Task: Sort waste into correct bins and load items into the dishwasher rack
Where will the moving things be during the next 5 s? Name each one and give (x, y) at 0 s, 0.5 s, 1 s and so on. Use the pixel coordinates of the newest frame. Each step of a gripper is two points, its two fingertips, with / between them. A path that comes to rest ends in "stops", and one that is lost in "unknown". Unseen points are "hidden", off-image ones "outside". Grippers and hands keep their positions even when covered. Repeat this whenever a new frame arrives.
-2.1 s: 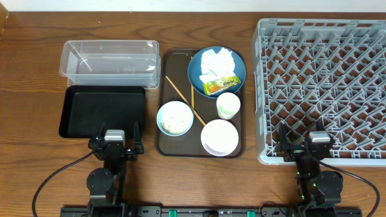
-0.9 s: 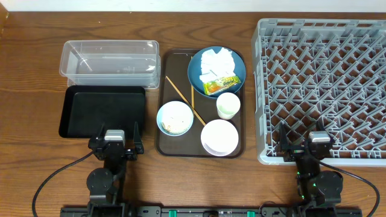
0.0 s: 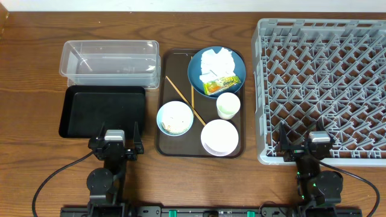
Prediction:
robot's left gripper: (106, 122)/(137, 124) (106, 122)/(137, 124) (106, 122)/(137, 124) (106, 122)/(137, 124) (106, 122)/(137, 124) (106, 122)/(137, 124) (106, 122)/(137, 124) (106, 122)/(137, 124) (109, 121)/(139, 123) (106, 91)/(138, 96) (152, 45)/(179, 54)
robot's right gripper: (282, 123)/(315, 122) (282, 123)/(315, 122) (282, 123)/(315, 122) (282, 123)/(315, 122) (282, 123)/(315, 122) (282, 123)/(315, 122) (282, 123)/(315, 122) (283, 121)/(318, 120) (282, 119)/(319, 113) (291, 88)/(335, 77) (281, 62)/(320, 48)

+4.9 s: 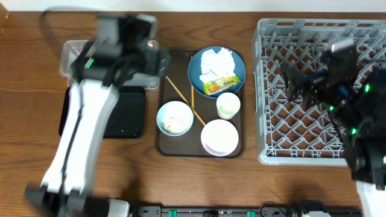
crumpled white napkin: (217, 64) hidden hidden hidden hidden hidden hidden (118, 64) (117, 68) stops
yellow snack wrapper: (221, 85) (221, 84) (221, 84) (218, 81) (213, 77) (171, 63) (130, 53) (129, 63) (132, 69) stops
robot's left gripper: (142, 49)/(170, 57) (195, 53)/(216, 65) (213, 69)/(231, 85) (216, 72)/(226, 81) (220, 74)/(220, 75) (184, 33)/(185, 33) (124, 36)/(125, 35) (118, 46)/(131, 44) (116, 46)/(137, 44) (152, 55)/(172, 58) (189, 79)/(207, 86)
robot's right gripper: (281, 65)/(320, 51) (276, 69)/(312, 56) (276, 72)/(311, 60) (275, 74)/(310, 61) (276, 74)/(310, 62) (276, 74)/(310, 61) (276, 73)/(310, 61) (276, 74)/(309, 62) (275, 74)/(309, 62) (274, 75)/(309, 62) (272, 74)/(306, 62)

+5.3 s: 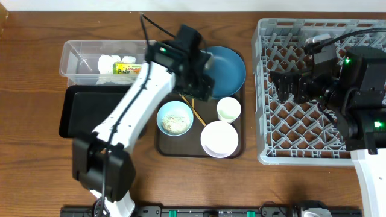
white cup: (229, 110) (229, 110) (226, 109) (223, 109) (217, 90) (216, 76) (215, 71) (222, 72) (260, 80) (291, 111) (292, 126)
robot's left gripper: (196, 92)/(214, 98) (210, 104)/(226, 107) (212, 111)/(225, 113) (217, 112)/(218, 112) (203, 87)/(204, 87) (201, 75)/(202, 75) (203, 75)/(204, 75) (202, 75)/(205, 74) (199, 74)/(204, 72) (178, 71)/(188, 69) (163, 75)/(175, 73)
robot's right gripper: (271, 73)/(304, 63) (271, 75)/(304, 65) (271, 76)/(303, 66) (271, 76)/(303, 67) (249, 71)/(273, 63) (236, 74)/(237, 56) (222, 81)/(217, 63) (223, 74)/(221, 63) (266, 64)/(274, 65) (291, 114)/(306, 118) (289, 127)/(306, 130)

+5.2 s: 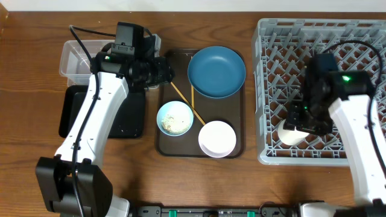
white cup: (293, 132) (287, 133) (283, 133) stops
dark blue plate: (217, 72) (217, 72) (217, 72) (217, 72) (217, 72) (215, 74) (213, 79) (215, 76) (229, 43) (308, 34) (367, 34)
robot's left gripper: (162, 75)/(174, 73) (162, 75)/(174, 73) (162, 75)/(174, 73) (152, 68)/(165, 67) (137, 66)/(151, 65) (135, 66)/(150, 65) (131, 66)/(153, 65) (128, 66)/(155, 65) stops
robot's right gripper: (288, 127)/(304, 130) (279, 130)/(297, 134) (277, 101)/(303, 106) (241, 71)/(258, 73) (236, 86)/(245, 88) (237, 86)/(244, 88) (240, 87)/(242, 88) (239, 87)/(239, 87) (256, 42)/(256, 42) (371, 29)/(371, 29) outside

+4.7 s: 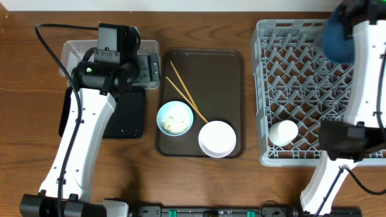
dark blue plate: (346, 35) (381, 33) (377, 40) (374, 45) (373, 47) (371, 52) (344, 63) (338, 65) stops
robot's right gripper: outside outside outside outside outside (375, 21)/(384, 14) (354, 29)/(385, 6) (311, 6)/outside (236, 37)/(252, 32) (206, 74)/(225, 66) (218, 104)/(231, 98)

